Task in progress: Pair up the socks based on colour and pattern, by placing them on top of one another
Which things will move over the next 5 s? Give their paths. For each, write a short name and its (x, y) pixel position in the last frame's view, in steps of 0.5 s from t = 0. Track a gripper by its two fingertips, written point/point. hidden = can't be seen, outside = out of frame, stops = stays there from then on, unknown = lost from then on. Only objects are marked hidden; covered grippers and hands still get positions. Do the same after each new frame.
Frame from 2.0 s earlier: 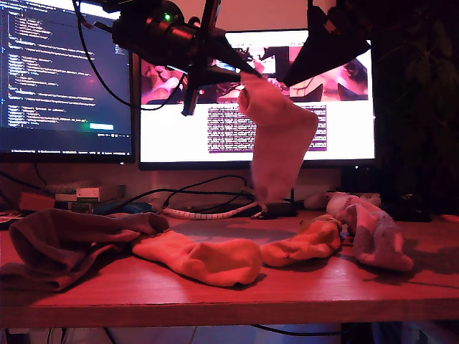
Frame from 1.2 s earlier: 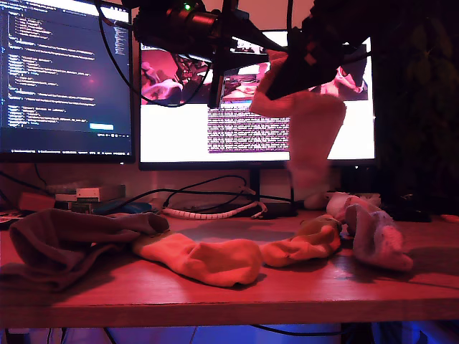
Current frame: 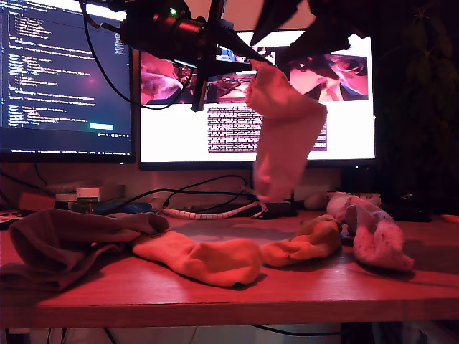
pale pink sock: (284, 129) (308, 115) (299, 117) (290, 138) (313, 130) (343, 121) (364, 116) (357, 108) (360, 145) (376, 183) (385, 209)
left gripper: (270, 66)/(273, 63) (283, 49)/(285, 46) (284, 50)/(287, 44) (271, 65)/(277, 43) (232, 91)/(236, 81) (202, 109)/(206, 106) (174, 92)/(178, 90) (118, 90)/(122, 87) (88, 97)/(93, 93) (85, 93)/(91, 89) (85, 92)/(92, 88)
right gripper: (276, 63)/(250, 45) (286, 69)/(263, 54) (290, 75)/(285, 71) (303, 77)/(299, 74) (326, 56)/(321, 53) (349, 39)/(345, 36) (365, 34)/(361, 32) (362, 26)/(358, 24) (367, 86)/(362, 84) (385, 143)/(380, 141) (405, 164)/(385, 162)

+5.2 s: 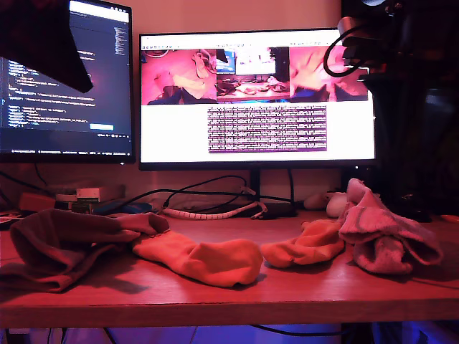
orange sock: (307, 244) (307, 244) (307, 244) (307, 244) (307, 244) (307, 244) (307, 243) (307, 241) (247, 190) (176, 139) (116, 100)
left gripper: (85, 92)/(93, 88) (143, 113)/(148, 108) (183, 153)/(191, 148) (223, 192)/(233, 188) (263, 231)/(275, 229) (253, 239)/(280, 232) (255, 245)/(277, 241) (270, 237)/(277, 234) (226, 150)/(232, 147) (170, 77)/(175, 73) (115, 31)/(121, 25)
right gripper: (412, 172)/(382, 171) (427, 136)/(393, 136) outside outside outside outside outside outside (301, 123)/(297, 118) (261, 136)/(256, 131) (199, 162)/(195, 156)

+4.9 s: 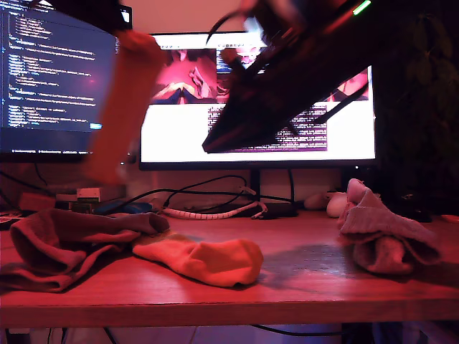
orange sock: (125, 104) (82, 85) (81, 85) (80, 85) (77, 87) (80, 85) (89, 80) (105, 75) (188, 115) (238, 147) (261, 190)
orange sock: (203, 259) (203, 259) (203, 259) (212, 252) (247, 253) (263, 257) stops
left gripper: (125, 36)/(131, 30) (76, 9)/(82, 4) (75, 9)/(81, 4) (74, 9)/(80, 4) (73, 11)/(80, 6) (75, 11)/(81, 6) (81, 4)/(87, 0) (103, 0)/(108, 0) (174, 49)/(179, 44) (228, 92)/(234, 87) (251, 149)/(256, 145)
right gripper: (207, 153)/(202, 147) (169, 197)/(164, 190) (181, 248)/(177, 242) (199, 249)/(195, 245) (242, 245)/(237, 241) (260, 214)/(256, 210) (269, 111)/(265, 108) (318, 97)/(315, 94) outside outside outside

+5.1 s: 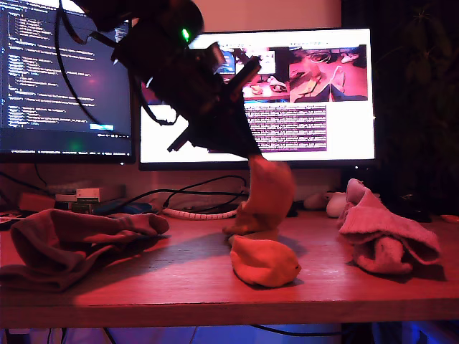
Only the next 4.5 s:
orange sock: (265, 199) (259, 215) (254, 222) (251, 225) stops
left gripper: (255, 161)/(261, 156) (246, 194)/(253, 190) (228, 210)/(248, 205) (224, 190)/(247, 180) (224, 163)/(247, 147) (212, 157)/(216, 154) (146, 173)/(151, 170) (76, 148)/(81, 144) (47, 72)/(52, 69) (22, 69)/(26, 64)

